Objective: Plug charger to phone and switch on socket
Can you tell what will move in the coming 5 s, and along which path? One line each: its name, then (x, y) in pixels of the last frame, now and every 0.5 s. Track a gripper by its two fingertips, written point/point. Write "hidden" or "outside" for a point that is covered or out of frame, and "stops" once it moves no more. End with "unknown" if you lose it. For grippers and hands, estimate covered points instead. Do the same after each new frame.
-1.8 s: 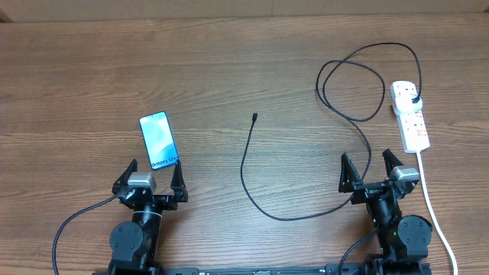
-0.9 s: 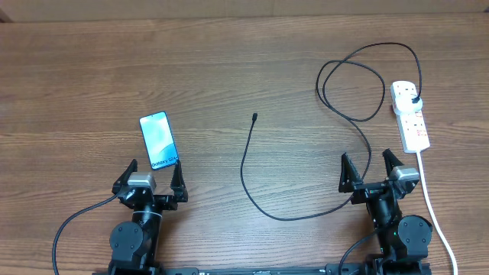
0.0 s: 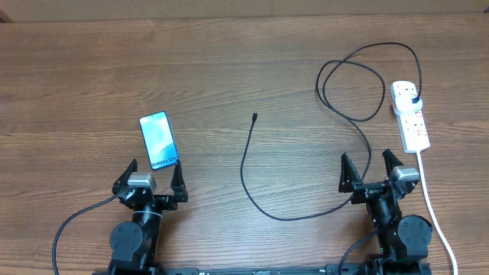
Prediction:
robot's left gripper: (137, 161)/(177, 161) (137, 161)/(177, 161) (137, 161)/(177, 161) (137, 161)/(177, 161) (137, 161)/(178, 161) (138, 166)/(178, 165) (126, 152)/(171, 153) (134, 110)/(179, 113) (152, 116)/(192, 118) (141, 131)/(176, 121) (140, 139)/(173, 127)

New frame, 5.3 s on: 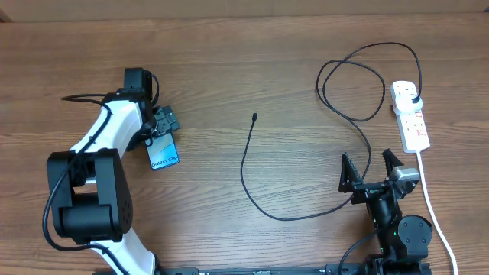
blue-screen Galaxy smartphone: (159, 141) (159, 141) (170, 141) (182, 142) (185, 142) (186, 144) (186, 149) (186, 152) (186, 152) (190, 146) (199, 141)
robot's left gripper: (139, 142)/(170, 128) (143, 145)/(173, 131) (157, 146)/(184, 136) (171, 147)/(199, 136) (171, 144)/(199, 128) (171, 148)/(197, 134) (170, 156)/(199, 142) (170, 154)/(201, 140) (172, 152)/(197, 141) (176, 151)/(200, 140) (188, 139)/(211, 126)

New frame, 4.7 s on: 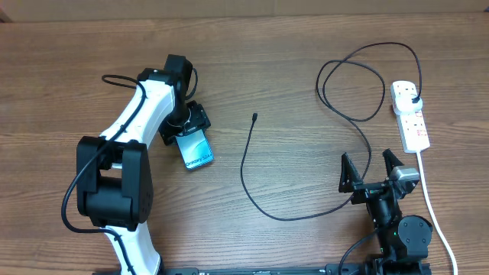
blue-screen Galaxy smartphone: (192, 141) (203, 141) (210, 142) (211, 145) (213, 146) (223, 141) (229, 134) (218, 127) (208, 121) stops
robot's left gripper: (178, 141)/(202, 130) (192, 142)/(215, 129) (199, 144)/(221, 130) (201, 149)/(223, 135) (204, 151)/(224, 133) (216, 150)/(230, 127) (224, 145)/(234, 120) (214, 137)/(220, 111) (207, 133)/(212, 107) stops
robot's right gripper: (345, 157)/(384, 151) (345, 157)/(384, 151) (345, 157)/(384, 151) (345, 157)/(384, 151) (345, 157)/(384, 151) (345, 157)/(384, 151) (345, 157)/(384, 151) (335, 164)/(370, 157) (331, 154)/(364, 149) (331, 133)/(365, 136) (320, 117)/(347, 123)

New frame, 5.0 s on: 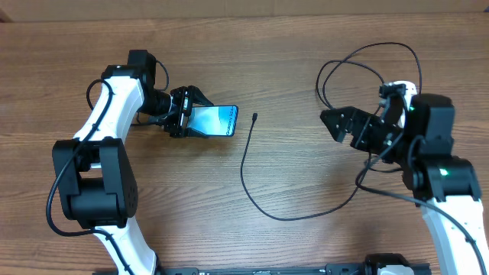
blue-screen Galaxy smartphone: (206, 121) (215, 124) (222, 127) (224, 129) (226, 131) (229, 132) (231, 131) (254, 110) (280, 74) (272, 60) (266, 65)
robot's left gripper: (208, 133)/(211, 106) (210, 134)/(214, 107) (222, 140)/(229, 114) (227, 142)/(235, 117) (228, 144)/(237, 119) (229, 144)/(237, 119) (228, 145)/(237, 117) (230, 138)/(241, 103) (247, 77)/(255, 46) (250, 67)/(256, 40) (257, 65)/(261, 48)
robot's right gripper: (320, 117)/(347, 123) (264, 124)/(284, 130) (248, 130)/(267, 135) (243, 135)/(260, 140) (242, 132)/(252, 135) (240, 138)/(245, 139) (240, 136)/(240, 136) (258, 125)/(258, 125) (288, 75)/(288, 75) (269, 68)/(269, 68) (268, 72)/(268, 72)

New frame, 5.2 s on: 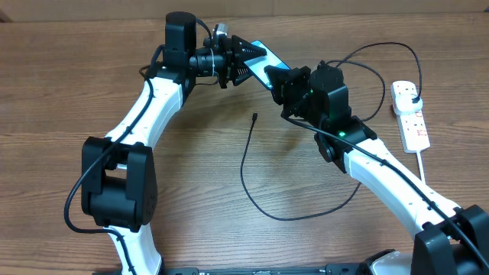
blue-screen Galaxy smartphone: (267, 66) (266, 66) (264, 66) (260, 66) (243, 73) (219, 80) (208, 78) (197, 75) (191, 73) stops
robot's left gripper: (261, 65)/(264, 52) (262, 62)/(263, 56) (262, 60)/(263, 58) (261, 57)/(261, 56) (225, 76)/(225, 75) (216, 73)/(217, 72) (192, 67)/(192, 67) stops
robot's right gripper: (267, 73)/(267, 73) (267, 72)/(267, 72) (267, 72)/(267, 72) (264, 67)/(265, 81) (282, 110)/(298, 129) (283, 129)/(302, 136) (259, 107)/(276, 111) (250, 117)/(261, 121) (246, 120)/(256, 124) (246, 123)/(253, 125) (253, 130)/(253, 130)

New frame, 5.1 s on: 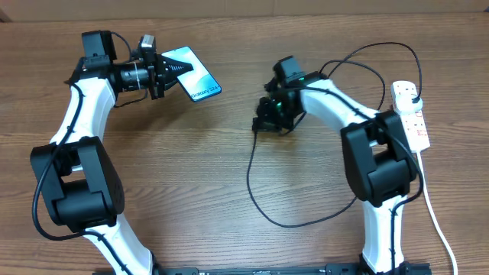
blue-screen Galaxy smartphone: (192, 74) (207, 76) (220, 78) (226, 80) (224, 78) (220, 76) (223, 76) (225, 77) stops
robot's left gripper: (192, 68)/(192, 67) (207, 67)/(207, 67) (223, 71)/(223, 71) (226, 71)/(226, 71) (223, 69)/(223, 68) (221, 68)/(221, 68) (224, 68)/(224, 68) (225, 69)/(225, 69) (227, 69)/(227, 69) stops
robot's right gripper: (256, 129)/(256, 129) (257, 116)/(257, 116) (246, 128)/(246, 128) stops

